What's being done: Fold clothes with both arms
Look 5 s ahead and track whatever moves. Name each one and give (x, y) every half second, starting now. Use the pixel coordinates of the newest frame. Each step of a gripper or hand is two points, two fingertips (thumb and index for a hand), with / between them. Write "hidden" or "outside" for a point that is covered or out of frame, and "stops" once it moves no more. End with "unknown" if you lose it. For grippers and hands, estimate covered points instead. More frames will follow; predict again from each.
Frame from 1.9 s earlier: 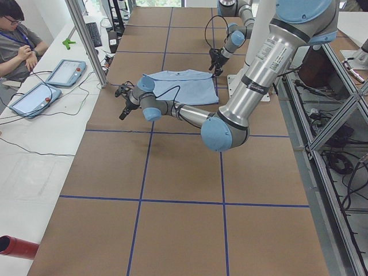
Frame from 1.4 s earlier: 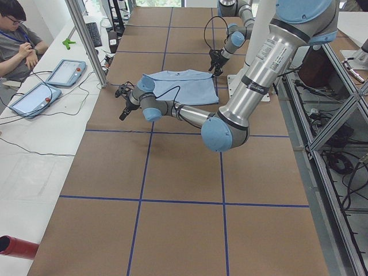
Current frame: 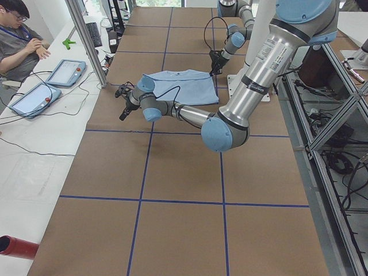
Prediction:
robot's left gripper: (122, 119)/(129, 109) (122, 119)/(129, 109) (122, 119)/(129, 110) (122, 120)/(130, 110) (122, 120)/(130, 110) (124, 116)/(131, 106) (152, 108)/(156, 96) (187, 103)/(188, 90) (209, 101)/(208, 92) (216, 99)/(214, 91) (217, 100)/(215, 92)
robot's right gripper: (211, 77)/(210, 75) (209, 75)/(209, 75) (206, 69)/(206, 69) (208, 66)/(208, 66) (212, 68)/(212, 68) (208, 67)/(209, 63) (200, 61)/(202, 58) (192, 56)/(196, 54) stops

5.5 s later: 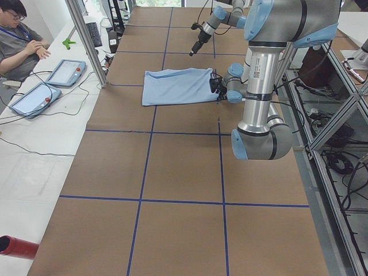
robot's left gripper: (218, 100)/(217, 92) (217, 96)/(217, 96) (217, 96)/(217, 96) (218, 97)/(218, 96) (218, 97)/(218, 96) (218, 96)/(218, 96) (218, 96)/(218, 96) (218, 95)/(218, 95) (219, 94)/(218, 94) (219, 88)/(219, 87) (225, 70)/(225, 70)
robot's right gripper: (190, 57)/(194, 54) (190, 58)/(194, 56) (193, 61)/(198, 60) (205, 69)/(210, 67) (210, 73)/(215, 70) (209, 75)/(214, 72) (208, 75)/(213, 73) (208, 76)/(211, 74) (208, 75)/(209, 75) (207, 68)/(208, 68) (211, 53)/(211, 53)

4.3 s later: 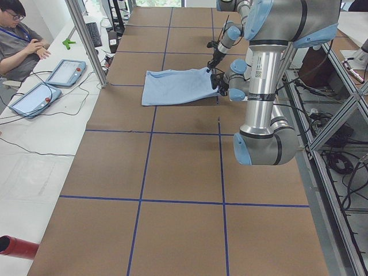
light blue garment: (179, 87) (183, 86) (186, 86) (185, 88) (183, 90) (180, 90) stops
plate with yellow bowl: hidden hidden hidden hidden hidden hidden (346, 31) (347, 38) stops
second person's hand: outside outside outside outside outside (359, 27)/(360, 31) (339, 23)/(336, 25) (340, 29)/(337, 30) outside outside outside
robot's left gripper: (218, 92)/(218, 92) (223, 77)/(223, 77) (219, 66)/(219, 66) (195, 76)/(195, 76) (177, 90)/(177, 90) (170, 97)/(170, 97) (170, 98)/(170, 98) (168, 98)/(169, 93) (168, 98)/(170, 87) stops
robot's right gripper: (207, 73)/(208, 73) (210, 58)/(210, 58) (207, 53)/(208, 53) (193, 61)/(193, 60) (180, 69)/(180, 69) (172, 73)/(172, 73) (169, 73)/(169, 73) (166, 73)/(169, 70) (174, 79)/(176, 72) (172, 82)/(174, 73) (160, 76)/(162, 67)

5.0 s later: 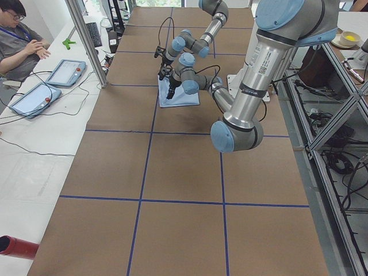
second person's hand: outside outside outside outside outside outside outside (352, 20)/(355, 24) (348, 19)/(350, 23) (343, 18)/(344, 22) (339, 17)/(340, 21)
robot's left gripper: (168, 98)/(170, 88) (168, 101)/(171, 90) (171, 106)/(173, 96) (166, 108)/(168, 98) (149, 113)/(151, 104) (142, 107)/(146, 97) (144, 105)/(148, 95) stops
robot's right gripper: (159, 75)/(161, 66) (145, 61)/(148, 53) (143, 60)/(147, 53) (143, 60)/(147, 53) (144, 61)/(147, 54) (149, 66)/(153, 60) (158, 76)/(162, 71) (162, 79)/(165, 74) (163, 78)/(164, 76) (162, 75)/(162, 75) (156, 70)/(156, 70)

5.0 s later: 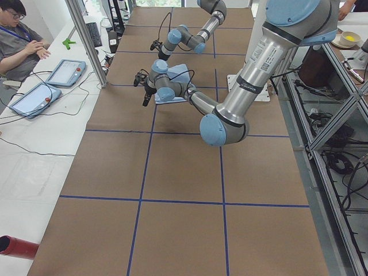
robot's left gripper: (144, 106)/(148, 95) (145, 105)/(148, 94) (146, 102)/(149, 91) (143, 102)/(151, 92) (126, 125)/(139, 115) (134, 172)/(146, 156) (151, 194)/(158, 175) (155, 195)/(163, 176) (169, 197)/(175, 177) (173, 199)/(179, 179) (174, 201)/(179, 180)
robot's right gripper: (156, 70)/(156, 70) (153, 68)/(154, 66) (146, 56)/(148, 50) (147, 31)/(147, 26) (153, 6)/(152, 0) (173, 5)/(172, 0) (184, 7)/(183, 3) stops

